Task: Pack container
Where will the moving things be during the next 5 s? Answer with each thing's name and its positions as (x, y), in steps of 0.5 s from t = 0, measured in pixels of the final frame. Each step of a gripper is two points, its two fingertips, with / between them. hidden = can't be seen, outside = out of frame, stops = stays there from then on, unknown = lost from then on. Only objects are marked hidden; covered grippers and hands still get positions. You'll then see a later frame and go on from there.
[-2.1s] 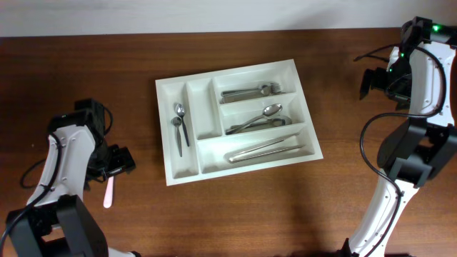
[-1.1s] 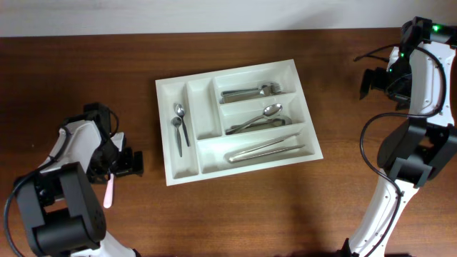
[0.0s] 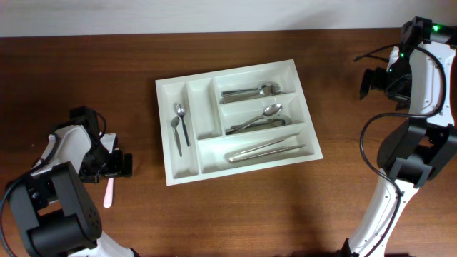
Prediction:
pink plastic knife: (110, 183) (110, 183) (110, 183) (119, 180) (117, 175) (120, 144) (145, 101) (183, 97) (199, 99) (201, 106) (202, 110)
robot's left gripper: (96, 183)/(130, 178) (99, 185)/(132, 181) (105, 184)/(131, 180) (116, 183)/(121, 182) (117, 182)/(119, 182) (113, 147)/(115, 146) (154, 98)/(156, 98) (192, 93)/(195, 93) (197, 101)/(199, 100) (197, 103)/(199, 103) (199, 108)/(202, 107)

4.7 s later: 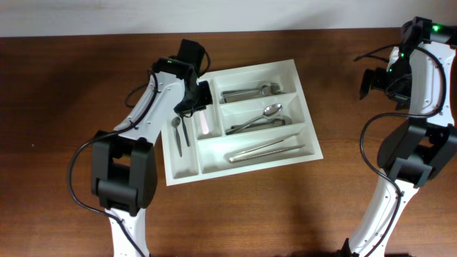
robot's left gripper: (199, 108)/(201, 107) (199, 108)/(202, 107) (197, 108)/(205, 106) (165, 75)/(201, 72) (109, 70)/(156, 67) (41, 138)/(106, 135) (57, 221)/(114, 219) (115, 194)/(158, 194) (121, 163)/(165, 174) (133, 155)/(173, 168) (127, 154)/(167, 165)

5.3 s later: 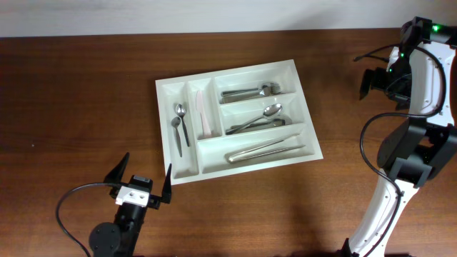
robot's right gripper: (361, 98)/(395, 108) (361, 98)/(395, 108) (361, 98)/(395, 108) (361, 98)/(395, 108) (361, 98)/(395, 108) (366, 66)/(400, 75) (358, 29)/(404, 35) (361, 88)/(413, 90) (359, 132)/(409, 130) (344, 146)/(389, 143) (336, 147)/(378, 144)

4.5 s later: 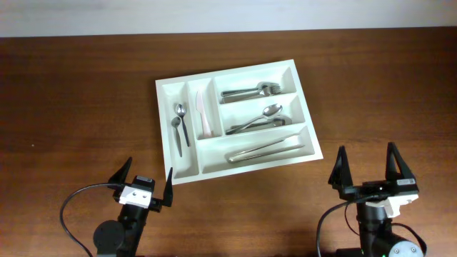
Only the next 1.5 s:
robot's right gripper: (344, 146)/(389, 143) (336, 147)/(378, 144) (323, 153)/(360, 151) (320, 157)/(356, 155)

